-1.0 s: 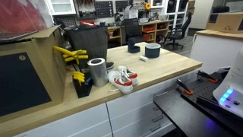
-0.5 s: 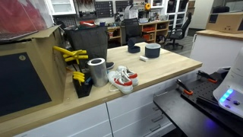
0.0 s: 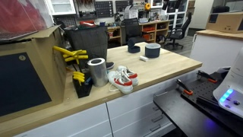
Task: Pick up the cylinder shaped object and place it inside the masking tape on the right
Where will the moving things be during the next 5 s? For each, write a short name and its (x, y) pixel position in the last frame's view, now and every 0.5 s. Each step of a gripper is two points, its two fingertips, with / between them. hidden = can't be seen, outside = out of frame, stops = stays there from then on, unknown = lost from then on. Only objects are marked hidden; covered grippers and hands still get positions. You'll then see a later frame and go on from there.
gripper: (175, 9)/(164, 10) (160, 20)/(150, 21) (153, 33)/(144, 35) (153, 42)/(145, 45) (153, 44)/(145, 46) (152, 50)/(145, 53) (149, 56)/(142, 59) (145, 55)/(138, 59) (146, 56)/(140, 60) (144, 59)/(141, 61) (143, 56)/(141, 57)

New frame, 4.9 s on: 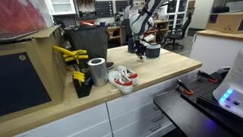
small white cylinder: (142, 57) (146, 46) (153, 40) (154, 39) (151, 41) hidden hidden hidden hidden hidden hidden
gripper: (143, 58)/(141, 59) (147, 47)/(145, 48) (154, 40)/(152, 41) (155, 40)/(153, 41) (153, 42)/(151, 43) (154, 45)/(153, 46) (155, 45)/(151, 48) (154, 33)/(148, 38) (152, 27)/(145, 31) (151, 28)/(142, 32) (158, 27)/(148, 31)

